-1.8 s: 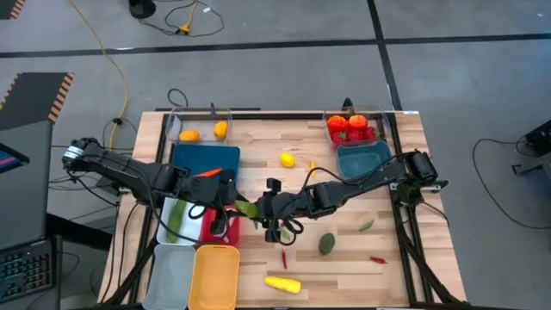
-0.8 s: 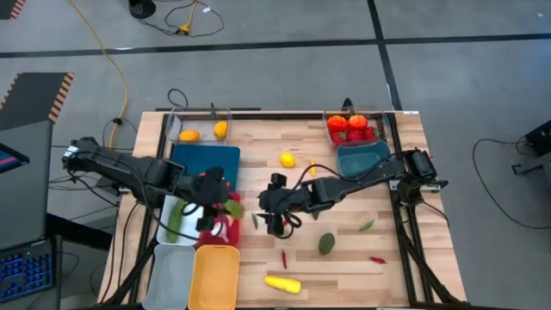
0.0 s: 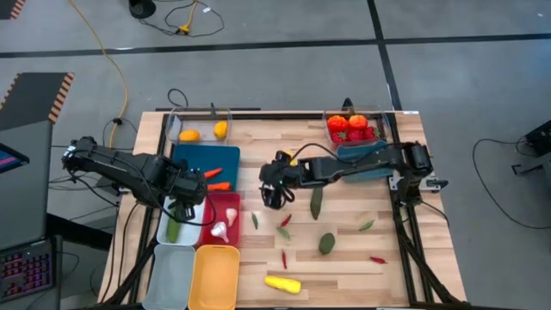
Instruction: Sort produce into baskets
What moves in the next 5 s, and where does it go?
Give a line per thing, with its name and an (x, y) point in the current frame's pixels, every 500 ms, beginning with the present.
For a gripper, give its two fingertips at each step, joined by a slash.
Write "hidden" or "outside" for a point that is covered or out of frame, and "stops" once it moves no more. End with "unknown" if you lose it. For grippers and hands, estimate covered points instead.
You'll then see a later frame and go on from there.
yellow lemon: (287, 159) hidden (288, 159) (289, 159) (291, 159) (294, 158) hidden (251, 128) (242, 113) (219, 108) (212, 110)
robot's left gripper: (191, 191)/(192, 201) (185, 190)/(187, 200) (184, 188)/(187, 203) (189, 185)/(192, 199) (193, 186)/(196, 200) (195, 186)/(198, 201) (202, 179)/(204, 195) (206, 161)/(208, 177) (206, 147)/(208, 163) (206, 142)/(208, 158) (203, 142)/(206, 158)
robot's right gripper: (259, 187)/(264, 172) (263, 163)/(269, 150) (267, 150)/(274, 137) (277, 157)/(282, 144) (282, 159)/(287, 147) (289, 163)/(295, 152) (287, 162)/(292, 154) (245, 133)/(250, 124) (233, 115)/(238, 107) (208, 109)/(213, 101) (204, 113)/(210, 105)

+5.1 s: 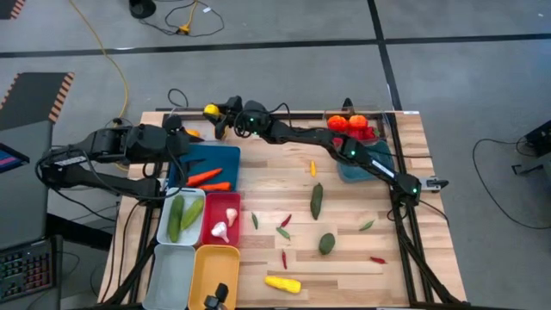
yellow lemon: (212, 110) (211, 115) (208, 131) stops
robot's left gripper: (204, 142)/(206, 158) (204, 142)/(206, 158) (203, 142)/(206, 158) (204, 142)/(206, 158) (218, 152)/(219, 168) (240, 173)/(237, 189) (248, 181)/(243, 196) (256, 180)/(252, 195) stops
robot's right gripper: (204, 112)/(210, 105) (204, 114)/(211, 106) (202, 119)/(210, 108) (227, 125)/(229, 106) (272, 142)/(272, 123) (297, 163)/(297, 142) (323, 159)/(328, 138) (330, 189)/(337, 175) (331, 228)/(333, 210) (333, 249)/(326, 229) (330, 253)/(321, 234)

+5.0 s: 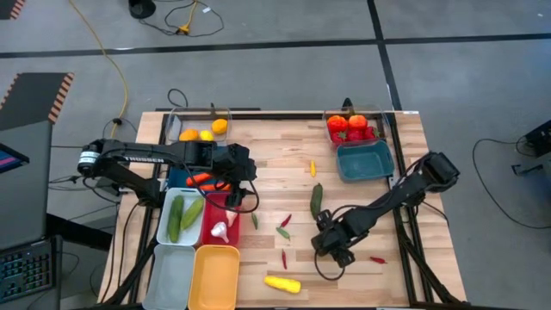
robot's left gripper: (256, 178)/(254, 193) (256, 178)/(254, 193) (261, 174)/(259, 189) (258, 154)/(260, 167) (258, 147)/(260, 160) (258, 147)/(260, 160) (258, 147)/(260, 160) (260, 155)/(260, 169) (264, 180)/(260, 195) (269, 206)/(264, 220) (263, 212)/(258, 225)
robot's right gripper: (330, 253)/(321, 234) (329, 252)/(323, 238) (333, 227)/(329, 213) (351, 179)/(352, 165) (363, 164)/(368, 152) (361, 162)/(367, 149) (361, 162)/(367, 149) (360, 164)/(368, 147) (340, 159)/(351, 144) (313, 178)/(321, 162) (311, 211)/(315, 191)

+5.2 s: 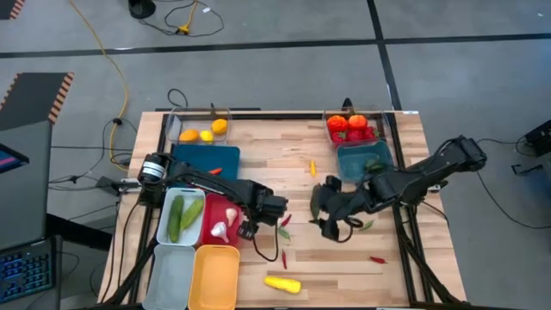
robot's left gripper: (261, 213)/(256, 226) (259, 213)/(253, 225) (258, 214)/(253, 224) (256, 217)/(254, 221) (254, 218)/(252, 223) (259, 217)/(257, 221) (257, 218)/(255, 222) (258, 218)/(255, 222) (257, 220)/(257, 220) (258, 224)/(257, 225) (236, 249)/(236, 250)
robot's right gripper: (309, 221)/(312, 201) (304, 232)/(306, 211) stops

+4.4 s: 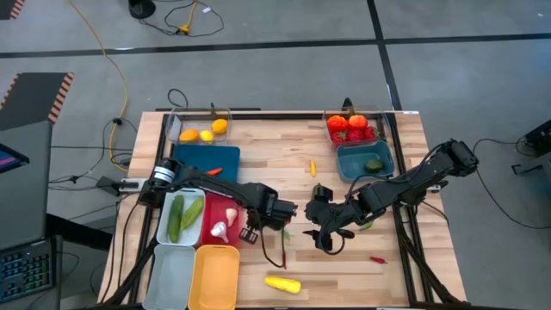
robot's left gripper: (260, 223)/(259, 224) (240, 244)/(240, 245) (227, 260)/(226, 262) (226, 253)/(220, 263) (227, 240)/(221, 249) (232, 224)/(229, 235) (232, 233)/(229, 244) (229, 229)/(227, 240) (220, 202)/(219, 213) (214, 196)/(213, 206) (214, 196)/(214, 206)
robot's right gripper: (303, 232)/(305, 212) (303, 232)/(305, 212) (303, 232)/(305, 212) (302, 233)/(304, 213) (289, 234)/(291, 213) (284, 242)/(287, 224) (282, 243)/(285, 226) (285, 240)/(287, 226) (284, 240)/(287, 226) (285, 240)/(287, 228) (285, 237)/(285, 234)

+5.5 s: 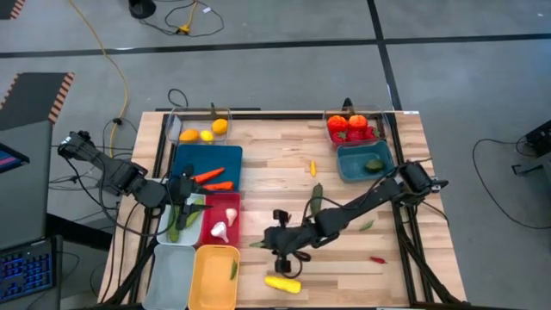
green chili pepper: (258, 245) (238, 255) (225, 263) (219, 268) (215, 265) (211, 262) stops
red chili pepper: (286, 220) (286, 220) hidden hidden hidden hidden hidden hidden hidden (230, 246) (226, 254)
robot's right gripper: (261, 247)/(261, 243) (242, 263)/(242, 259) (226, 267)/(225, 264) (225, 270)/(223, 261) (237, 259)/(235, 248) (279, 231)/(279, 220) (288, 225)/(287, 215) (287, 224)/(287, 221) (263, 236)/(263, 234) (229, 250)/(229, 247) (226, 260)/(225, 254)

